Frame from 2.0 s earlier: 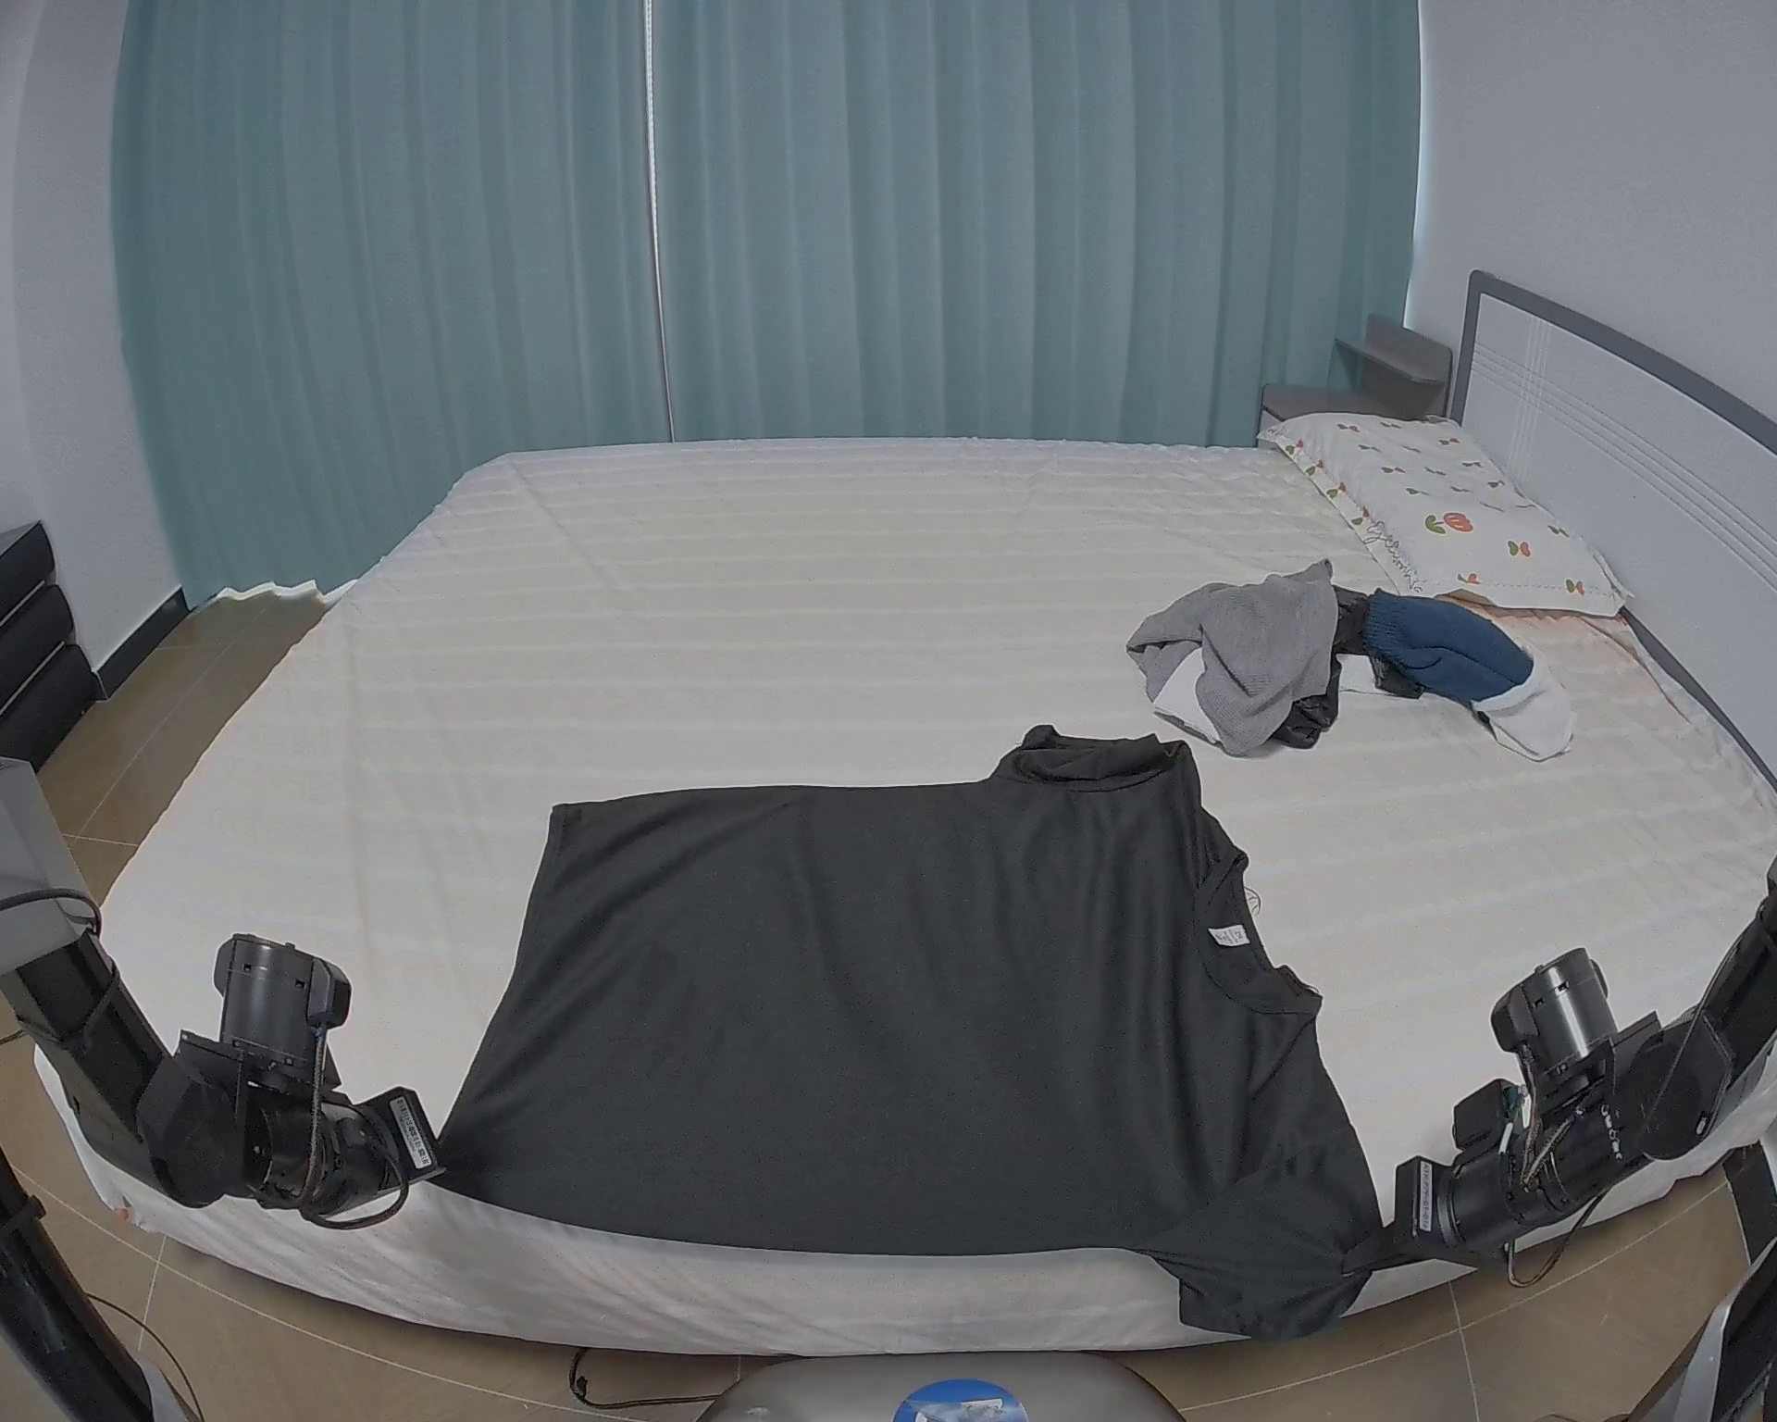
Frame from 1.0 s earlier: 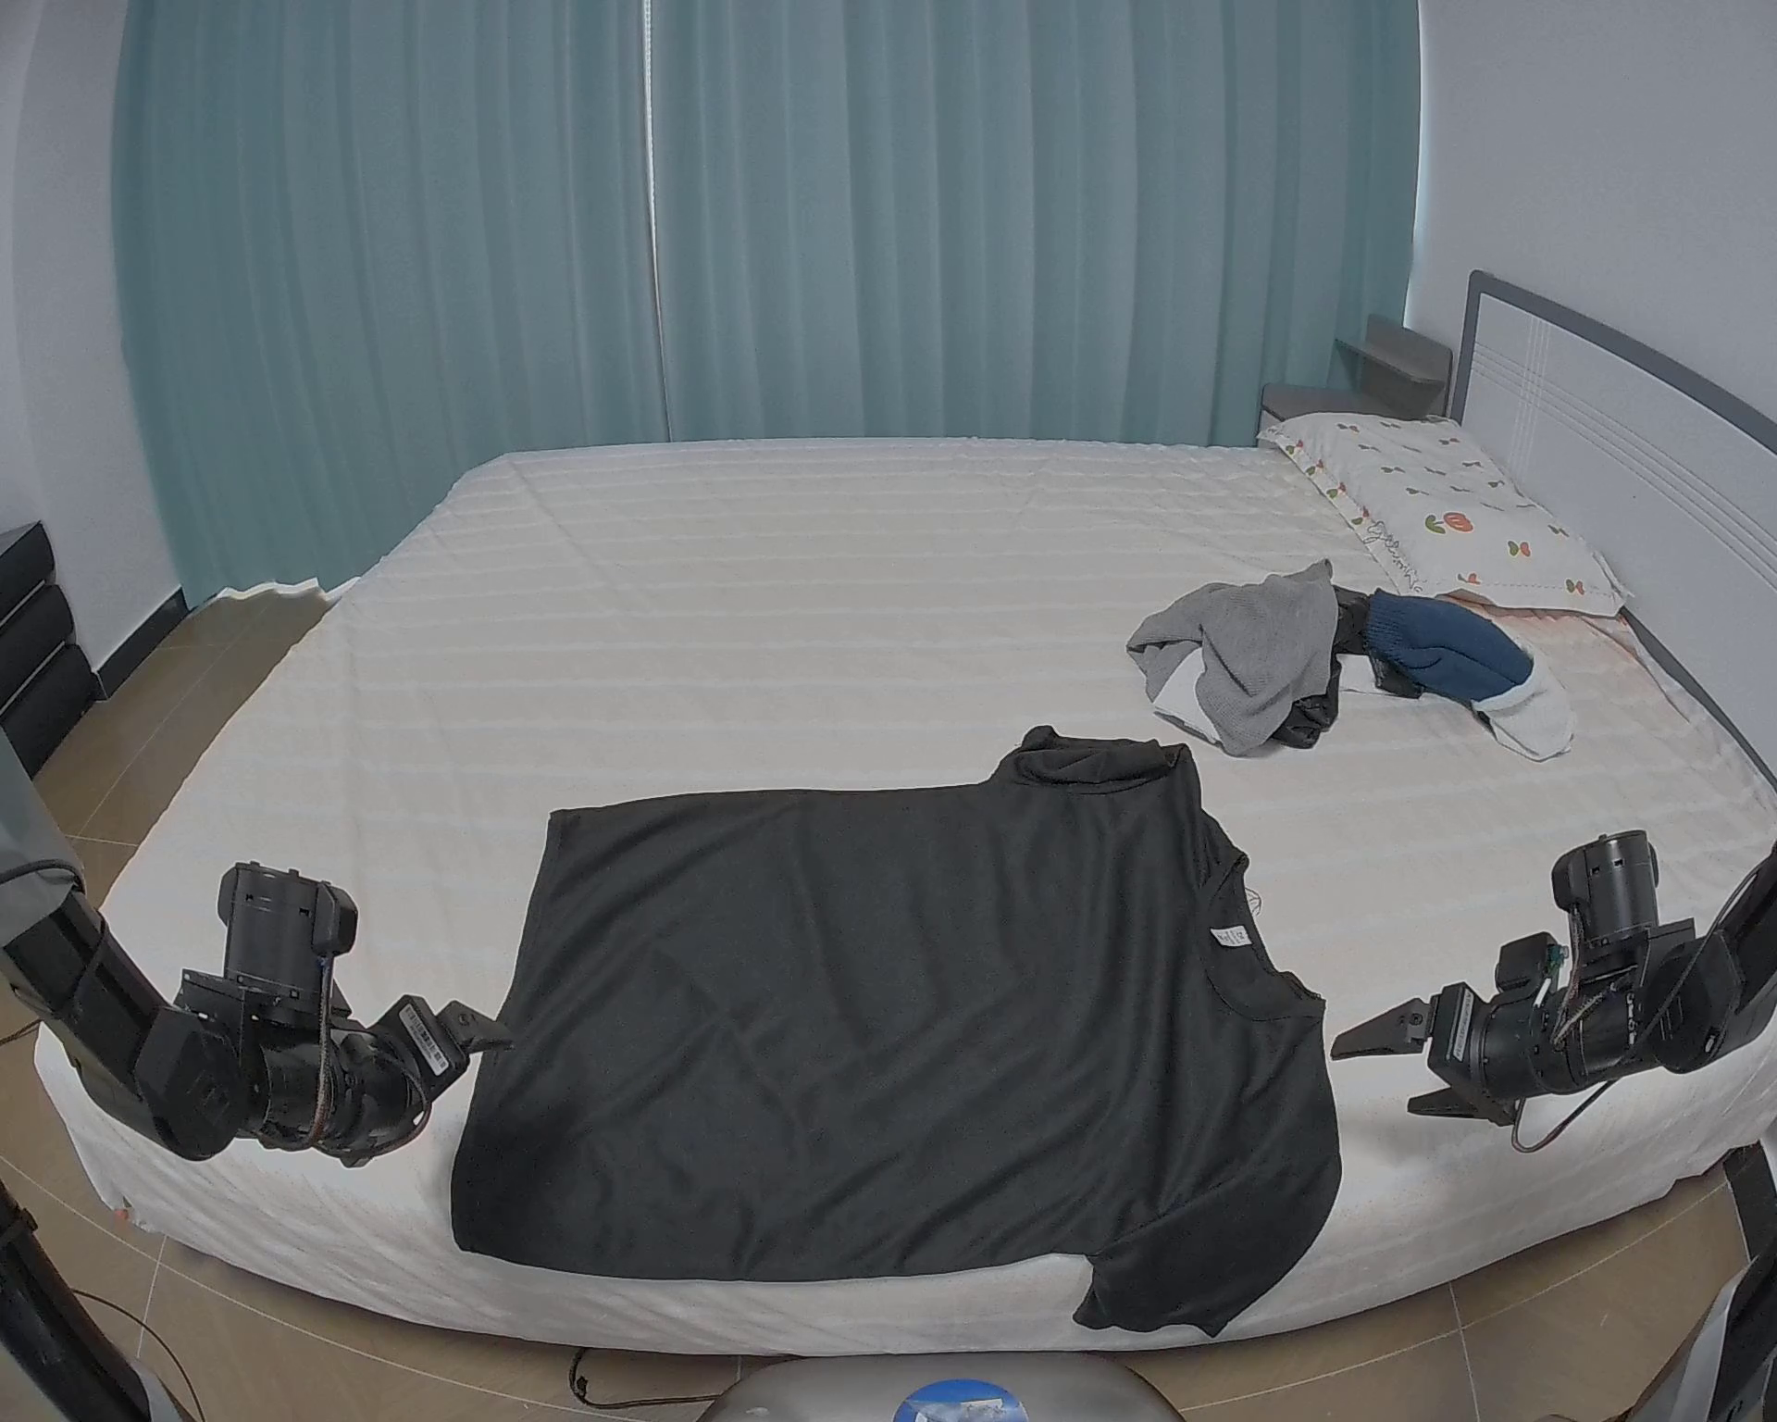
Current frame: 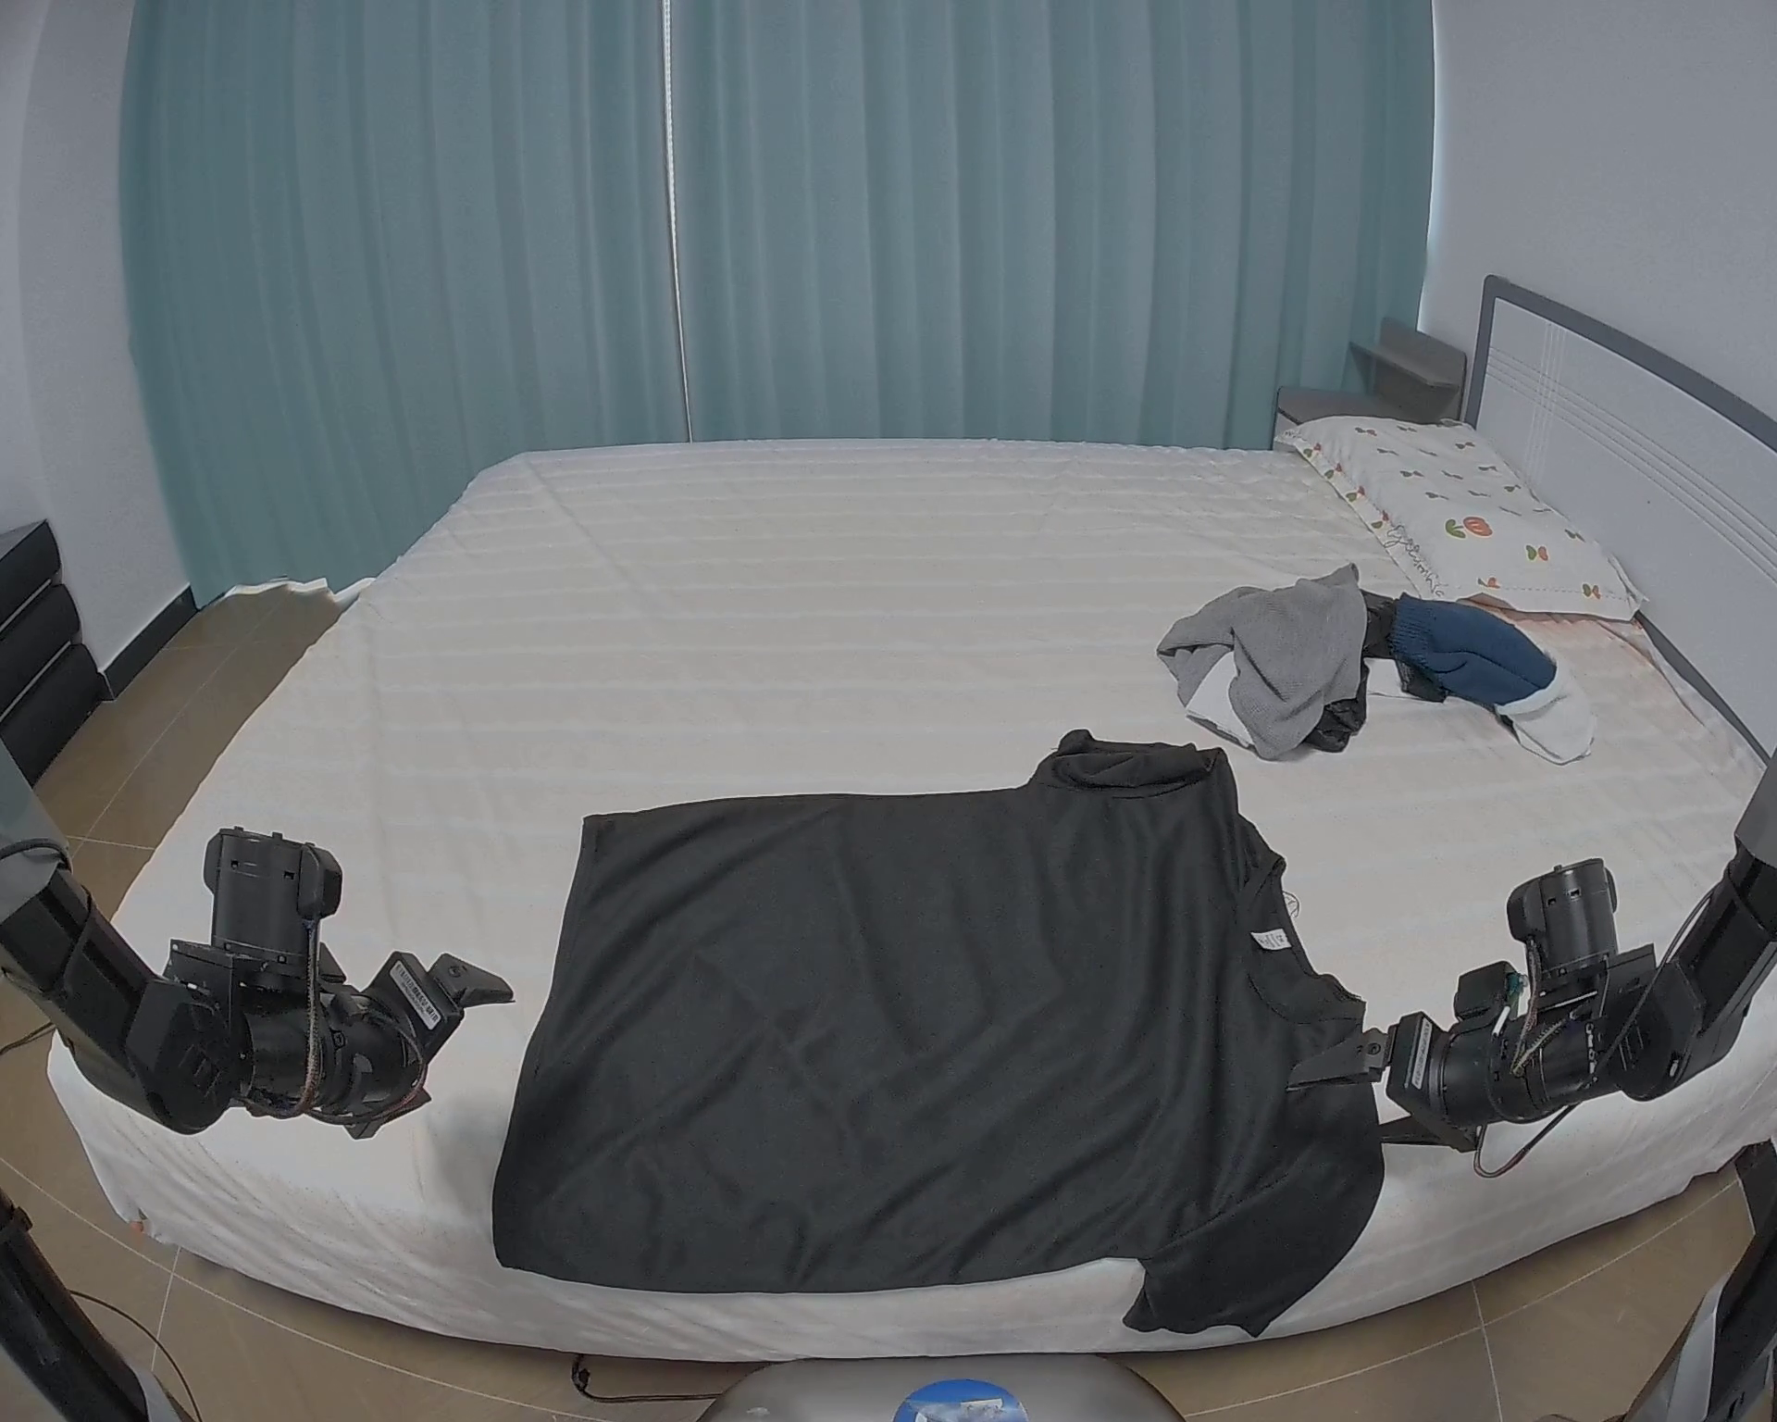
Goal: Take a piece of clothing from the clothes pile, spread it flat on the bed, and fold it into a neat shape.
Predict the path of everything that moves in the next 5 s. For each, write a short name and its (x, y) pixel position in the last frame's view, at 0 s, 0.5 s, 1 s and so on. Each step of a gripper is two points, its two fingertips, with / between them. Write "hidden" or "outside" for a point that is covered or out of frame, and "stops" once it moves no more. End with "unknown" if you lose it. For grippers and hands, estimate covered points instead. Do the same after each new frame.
black T-shirt: (955, 1050) (959, 1097) (961, 1117) (961, 1117) (961, 1117) (961, 1115) (958, 1108) (943, 1093) (925, 1087) stops
robot's left gripper: (426, 1093)/(506, 996) (434, 1073)/(512, 974) (492, 933)/(563, 833) (533, 890)/(594, 802) (543, 894)/(602, 810) (574, 890)/(610, 847) (554, 837)/(558, 832) (522, 797)/(526, 792) (503, 793)/(506, 788) (486, 843)/(542, 766) (472, 915)/(528, 828)
robot's right gripper: (1295, 1068)/(1372, 1121) (1290, 1068)/(1368, 1120) (1292, 1032)/(1364, 1094) (1296, 1031)/(1367, 1095) (1290, 1048)/(1363, 1109) (1293, 1048)/(1364, 1111) (1313, 1023)/(1380, 1088) (1339, 999)/(1402, 1065) (1324, 1050)/(1391, 1106) stops

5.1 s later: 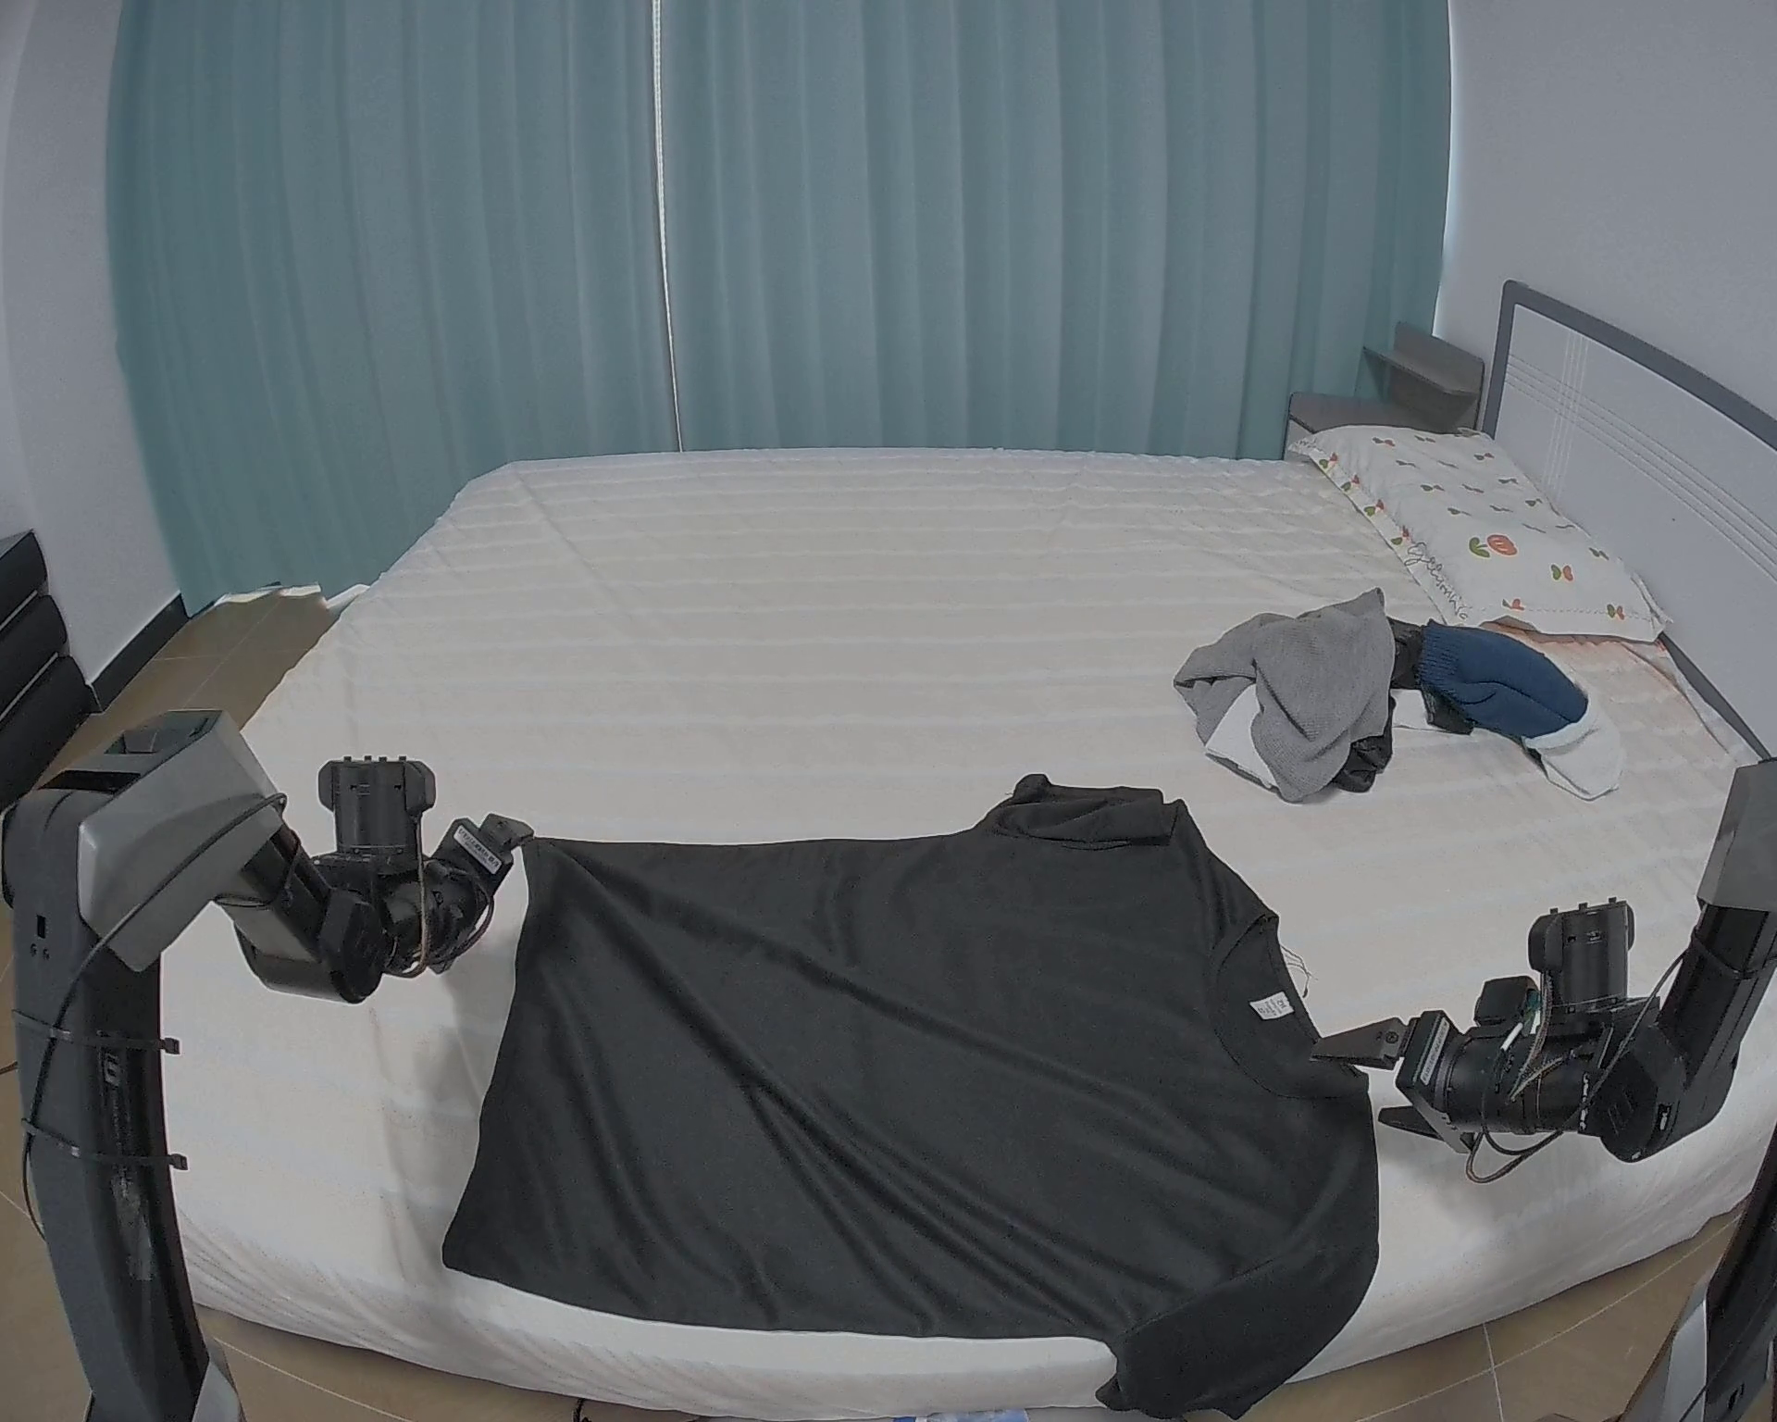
black T-shirt: (922, 1092) (924, 1042) (925, 1018) (925, 1011) (925, 1011) (925, 1011) (914, 1016) stops
robot's left gripper: (471, 939)/(527, 850) (461, 1075)/(523, 983) (462, 1154)/(542, 1081) (475, 1182)/(558, 1114) (473, 1176)/(553, 1112) (488, 1178)/(493, 1175) (460, 1214)/(466, 1213) (446, 1254)/(452, 1253) (451, 1249)/(458, 1248) stops
robot's right gripper: (1321, 1039)/(1384, 1102) (1319, 1042)/(1383, 1105) (1318, 1045)/(1382, 1108) (1315, 1045)/(1380, 1107) (1315, 1045)/(1380, 1107) (1316, 1046)/(1381, 1108) (1308, 1054)/(1375, 1114) (1299, 1064)/(1368, 1122) (1288, 1069)/(1360, 1126) (1278, 1091)/(1358, 1139) (1304, 1101)/(1317, 1109)

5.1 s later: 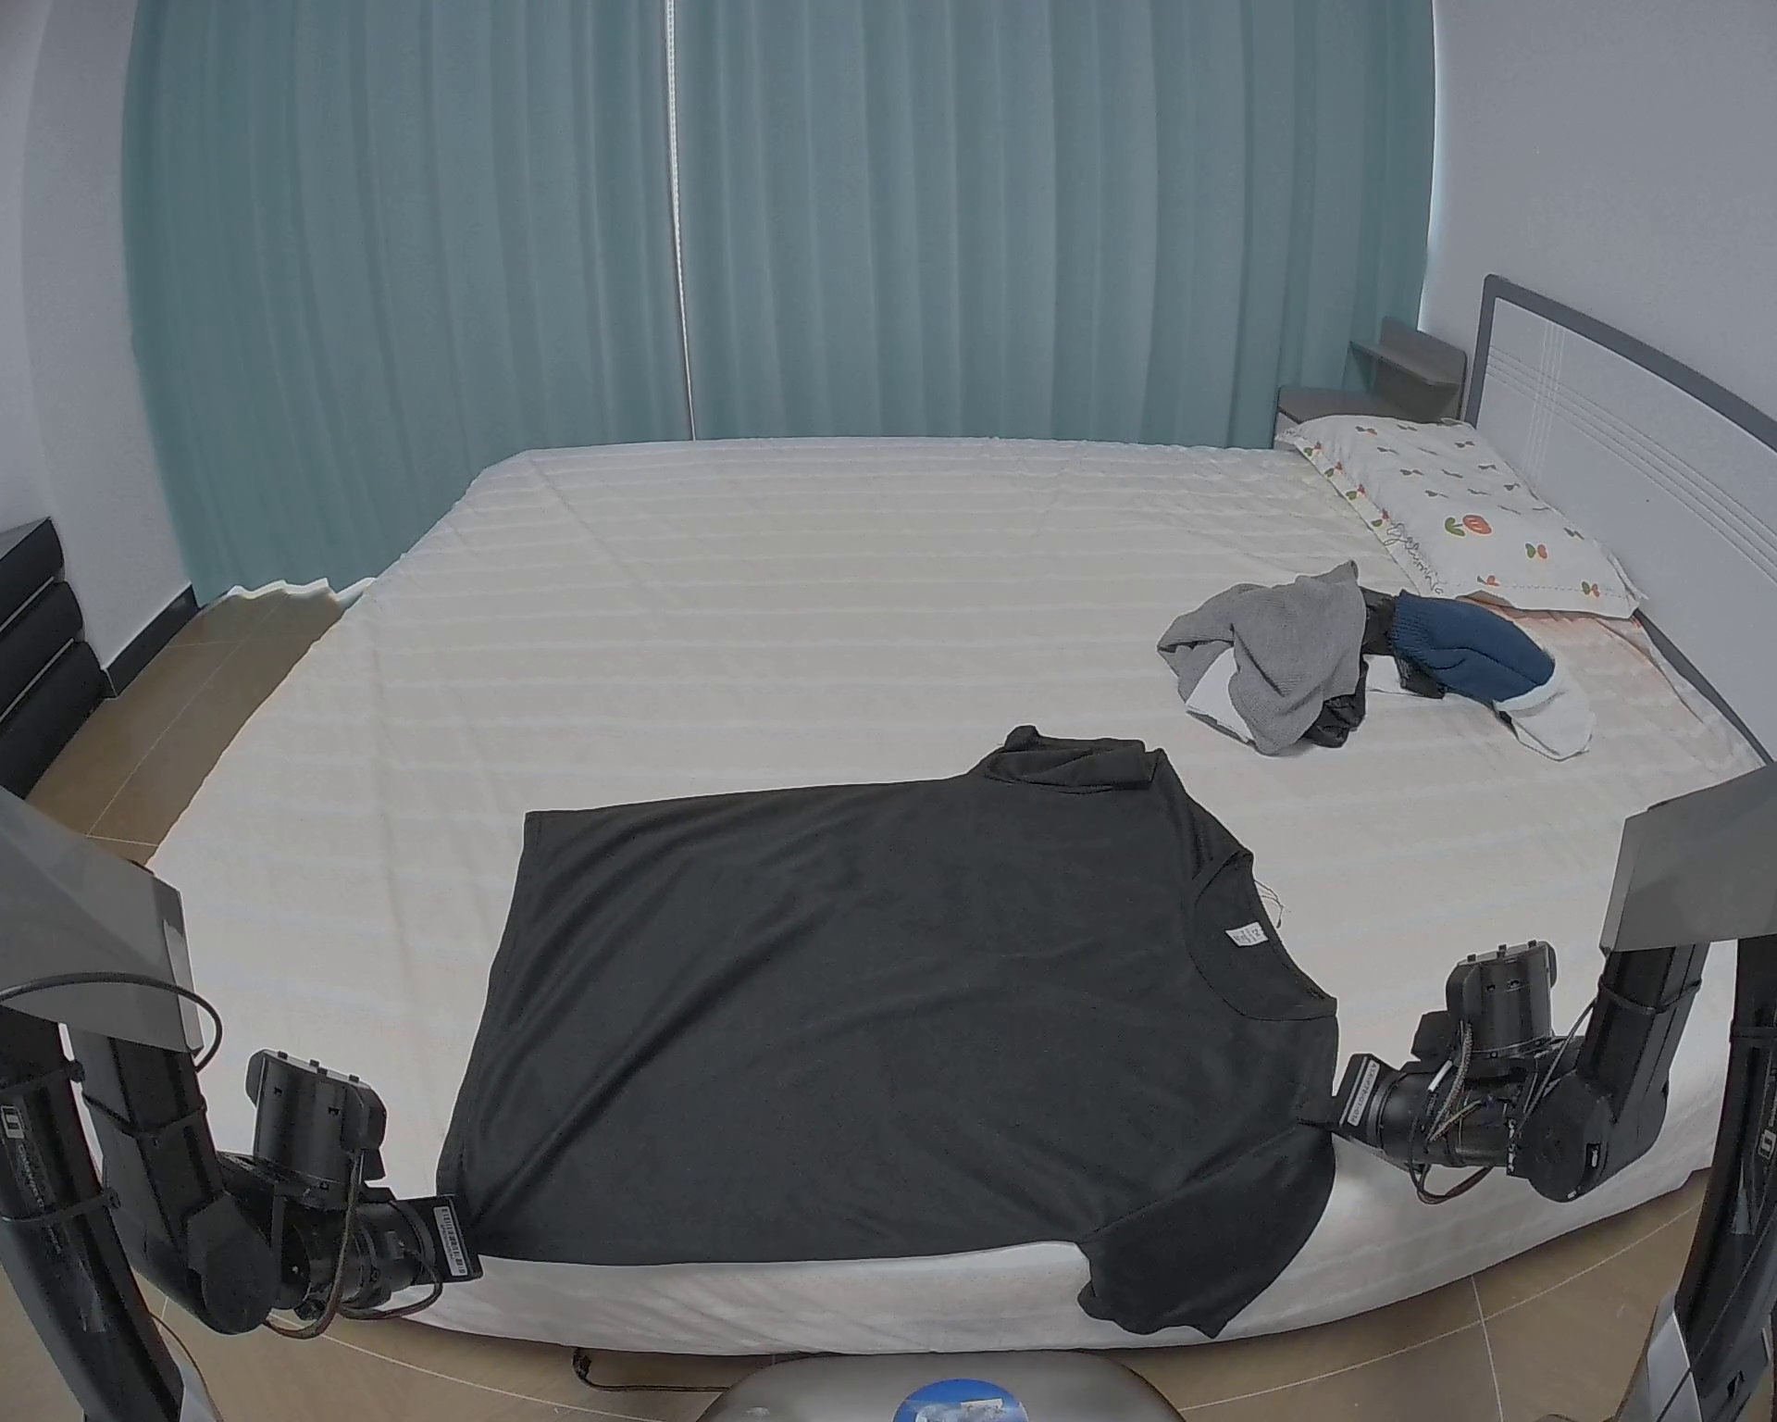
black T-shirt: (908, 1028) (908, 1019) (908, 1010) (908, 1003) (908, 1003) (908, 1003) (909, 1005) (912, 1014) (911, 1030) (907, 1059) (906, 1090)
robot's left gripper: (448, 1233)/(455, 1232) (447, 1207)/(454, 1206) (448, 1207)/(455, 1206) (447, 1206)/(454, 1205) (448, 1208)/(454, 1207) (448, 1207)/(454, 1206) (445, 1204)/(451, 1203) (422, 1186)/(428, 1186) (409, 1224)/(415, 1224) (390, 1264)/(398, 1265) (375, 1293)/(382, 1295)
robot's right gripper: (1308, 1093)/(1312, 1096) (1294, 1009)/(1298, 1012) (1251, 976)/(1290, 1000) (1266, 1035)/(1332, 1071) (1244, 1142)/(1313, 1152) (1229, 1153)/(1300, 1160) (1296, 1174)/(1300, 1174) (1325, 1190)/(1329, 1190) (1352, 1211)/(1356, 1211) (1386, 1243)/(1391, 1243) (1403, 1278)/(1408, 1277)

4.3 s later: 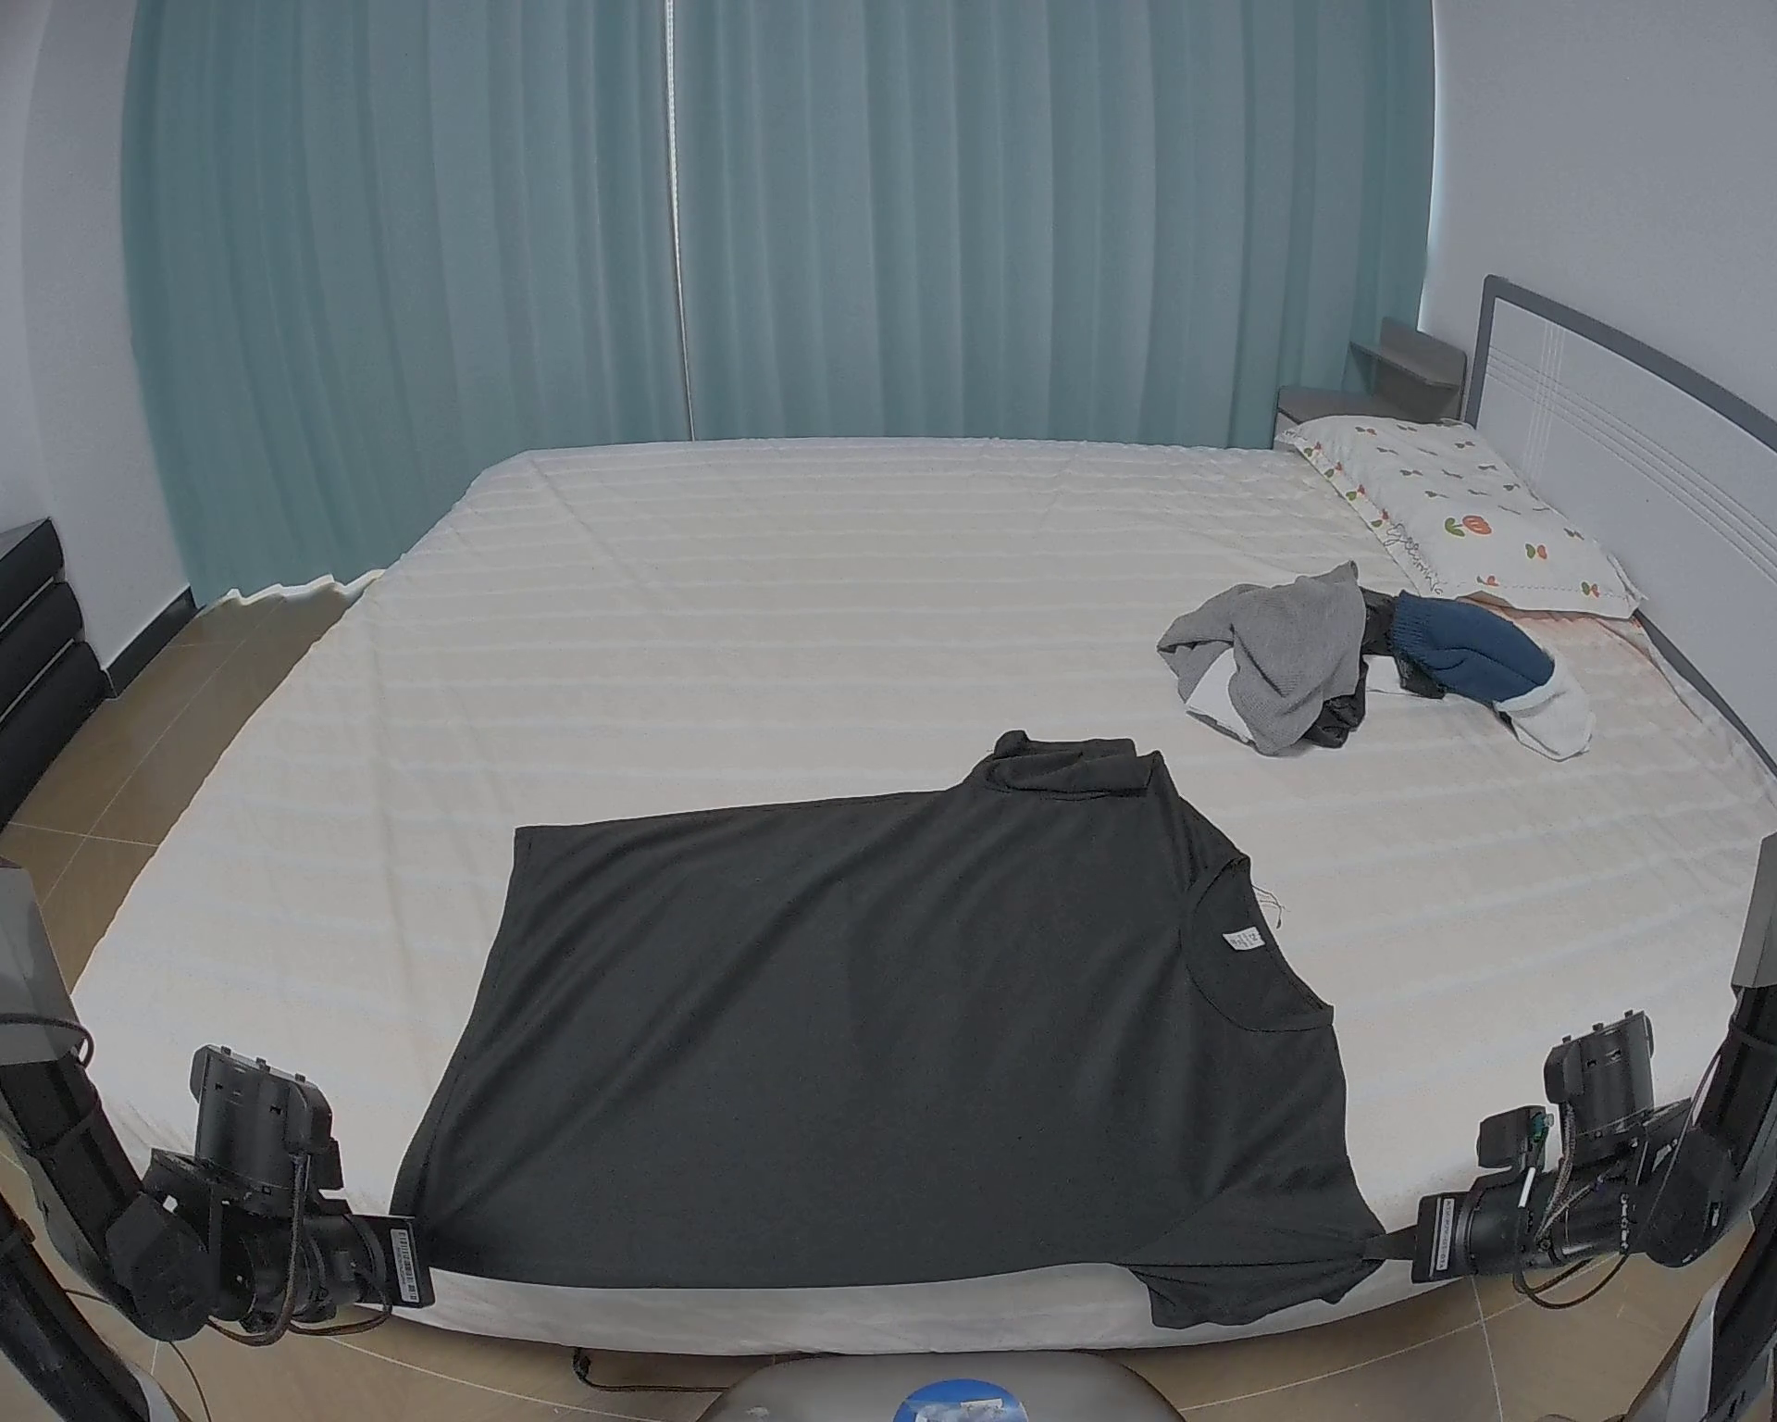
black T-shirt: (908, 1047) (907, 1078) (905, 1108) (908, 1090) (914, 1030) stops
robot's left gripper: (397, 1251)/(404, 1252) (381, 1282)/(388, 1283) (366, 1307)/(373, 1309) (357, 1254)/(365, 1256) (369, 1135)/(376, 1135) (388, 1096)/(395, 1096) (414, 1085)/(421, 1084) (436, 1082)/(443, 1081) (422, 1079)/(480, 1074) (391, 1077)/(506, 1060) (420, 1126)/(518, 1081)
robot's right gripper: (1376, 1236)/(1381, 1236) (1394, 1263)/(1399, 1262) (1408, 1294)/(1413, 1293) (1407, 1241)/(1412, 1240) (1394, 1085)/(1399, 1085) (1376, 1058)/(1381, 1059) (1348, 1035)/(1353, 1036) (1323, 1033)/(1327, 1035) (1307, 1050)/(1321, 1054) (1269, 994)/(1350, 1046) (1225, 1046)/(1301, 1118)

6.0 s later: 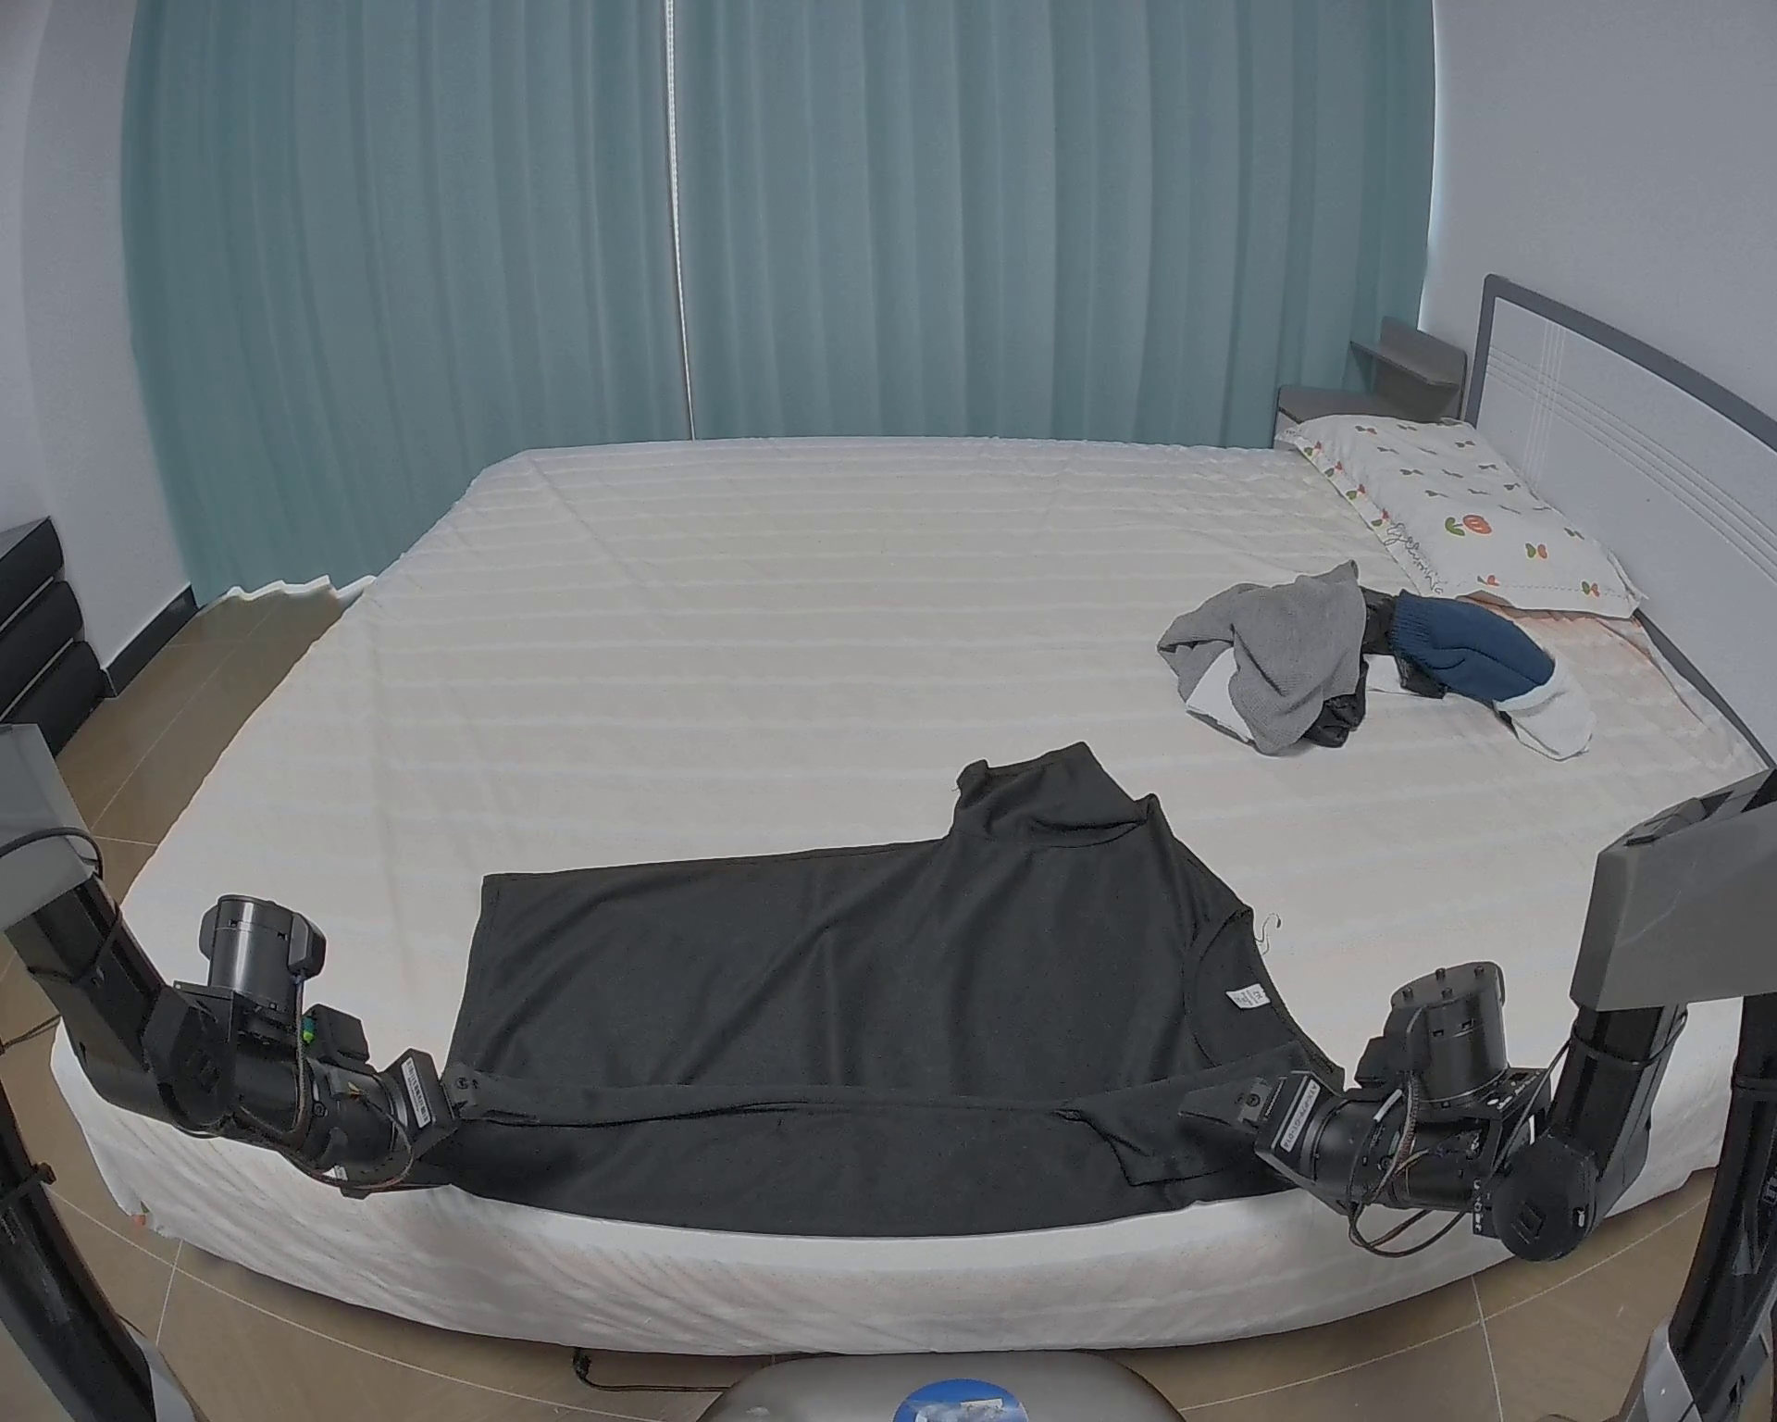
robot's left gripper: (447, 1177)/(532, 1117) (449, 1183)/(534, 1123) (449, 1183)/(534, 1123) (449, 1183)/(534, 1123) (449, 1184)/(534, 1124) (449, 1184)/(534, 1124) (449, 1184)/(534, 1124) (449, 1184)/(534, 1124) (428, 1140)/(510, 1075) (443, 1112)/(523, 1042) (493, 1123)/(580, 1048)
robot's right gripper: (1192, 1096)/(1273, 1157) (1209, 1058)/(1287, 1122) (1187, 1074)/(1266, 1137) (1184, 1091)/(1261, 1156) (1228, 1116)/(1238, 1125) (1243, 1095)/(1247, 1098) (1245, 1104)/(1263, 1121) (1253, 1067)/(1326, 1136) (1269, 1004)/(1339, 1068) (1258, 971)/(1321, 1040) (1264, 972)/(1320, 1054)

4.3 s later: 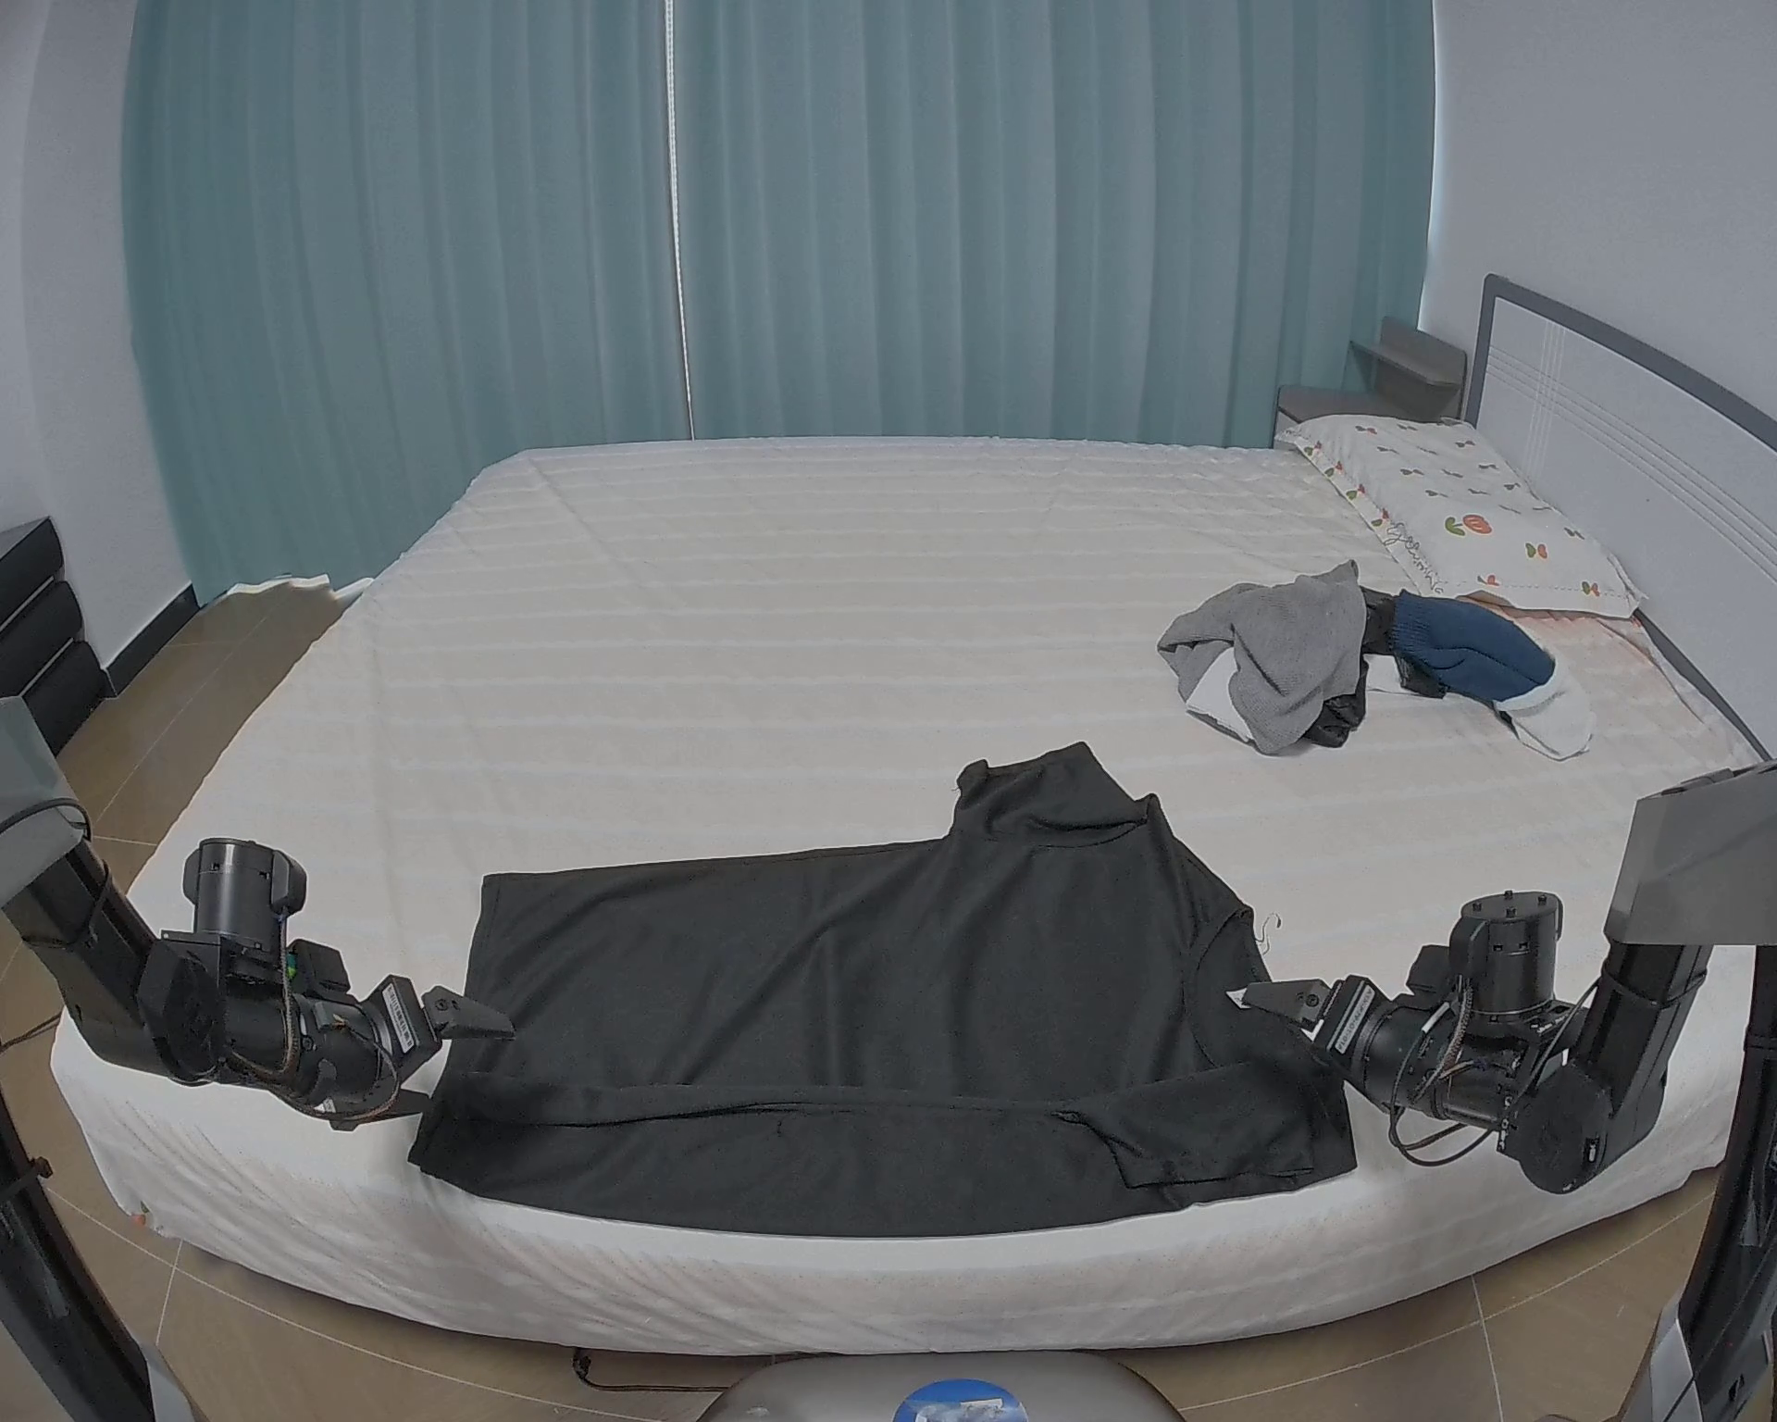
robot's left gripper: (433, 1101)/(512, 1032) (484, 1115)/(564, 1034) (506, 1119)/(596, 1048) (491, 1027)/(565, 939) (425, 990)/(492, 900) (448, 1068)/(532, 997) (488, 1038)/(492, 1034) (466, 1025)/(471, 1021) stops
robot's right gripper: (1254, 978)/(1323, 1039) (1266, 967)/(1322, 1048) (1264, 979)/(1319, 1061) (1263, 986)/(1319, 1068) (1263, 992)/(1318, 1073) (1265, 990)/(1321, 1072) (1252, 988)/(1317, 1054) (1222, 1006)/(1299, 1039) (1227, 1007)/(1298, 1036) (1251, 1047)/(1283, 1057) (1298, 1041)/(1301, 1042)

